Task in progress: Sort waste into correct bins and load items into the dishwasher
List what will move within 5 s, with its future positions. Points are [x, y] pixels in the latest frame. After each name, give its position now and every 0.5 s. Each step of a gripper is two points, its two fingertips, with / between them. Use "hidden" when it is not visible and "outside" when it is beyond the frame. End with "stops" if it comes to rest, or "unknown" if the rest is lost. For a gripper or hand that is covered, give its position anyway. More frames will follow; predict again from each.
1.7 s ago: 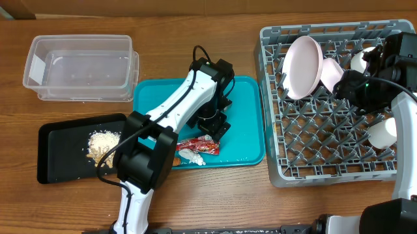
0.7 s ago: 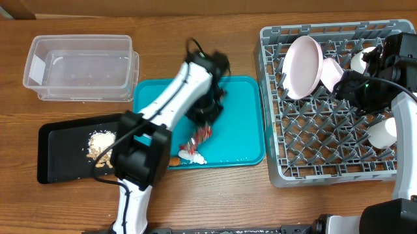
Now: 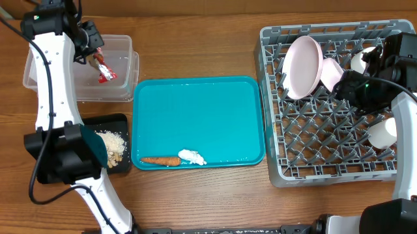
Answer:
red foil wrapper: [102, 66] [104, 72] [106, 77] stops
crumpled white tissue: [192, 157] [192, 157] [192, 157] [192, 157] [192, 157] [192, 155] [170, 107] [122, 69] [115, 64] [123, 65] [124, 66]
robot's left gripper: [93, 48]/[93, 48] [96, 61]/[114, 52] [170, 103]/[192, 104] [182, 122]/[206, 127] [179, 145]/[205, 148] [187, 157]/[196, 159] [172, 108]/[172, 108] [99, 55]/[103, 53] [116, 94]/[139, 79] [158, 143]/[185, 123] [160, 161]/[182, 137]

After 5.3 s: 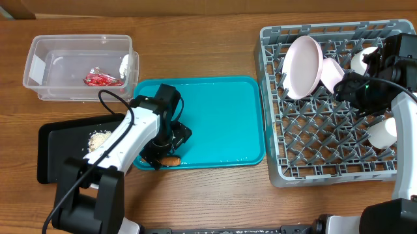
small orange carrot: [161, 161] [162, 158] [164, 152] [148, 147] [109, 141] [76, 141] [73, 146] [71, 147] hidden [71, 147] [72, 141]
robot's left gripper: [161, 166]/[183, 143] [164, 168]/[184, 146] [170, 156]/[177, 147] [157, 152]/[161, 147] [104, 129]/[108, 124] [81, 147]/[84, 141] [71, 156]/[79, 143] [63, 164]/[80, 138] [83, 170]/[84, 170] [84, 193]/[84, 193] [82, 184]/[82, 184]

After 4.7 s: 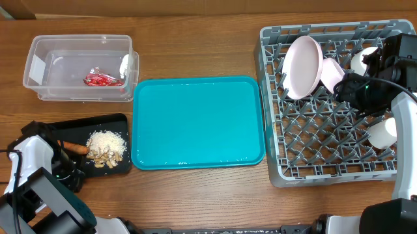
small orange carrot: [71, 147] [73, 135] [74, 129] [74, 129] hidden hidden [74, 129] stops
black tray with food scraps: [83, 148] [84, 138] [85, 132] stops
robot's left gripper: [80, 188]/[80, 188] [83, 174]/[83, 174] [85, 166]/[85, 166] [90, 152]/[93, 148] [127, 148]/[158, 137] [99, 150]/[139, 144] [76, 171]/[122, 165] [80, 183]/[125, 177] stops
robot's right gripper: [335, 96]/[355, 104] [335, 96]/[355, 104] [335, 96]/[355, 104] [329, 78]/[357, 89] [316, 97]/[347, 108] [327, 112]/[363, 120] [323, 149]/[361, 154] [323, 149]/[361, 155] [328, 150]/[369, 156] [314, 133]/[353, 129] [299, 132]/[334, 126]

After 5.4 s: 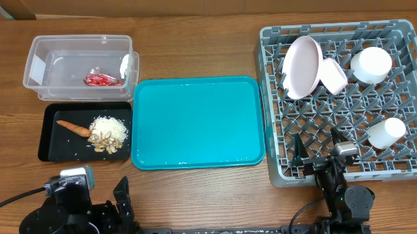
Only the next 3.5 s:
robot's left gripper: [81, 185]/[126, 178] [81, 185]/[126, 178] [85, 173]/[128, 167] [100, 141]/[137, 137] [108, 140]/[142, 136] stops

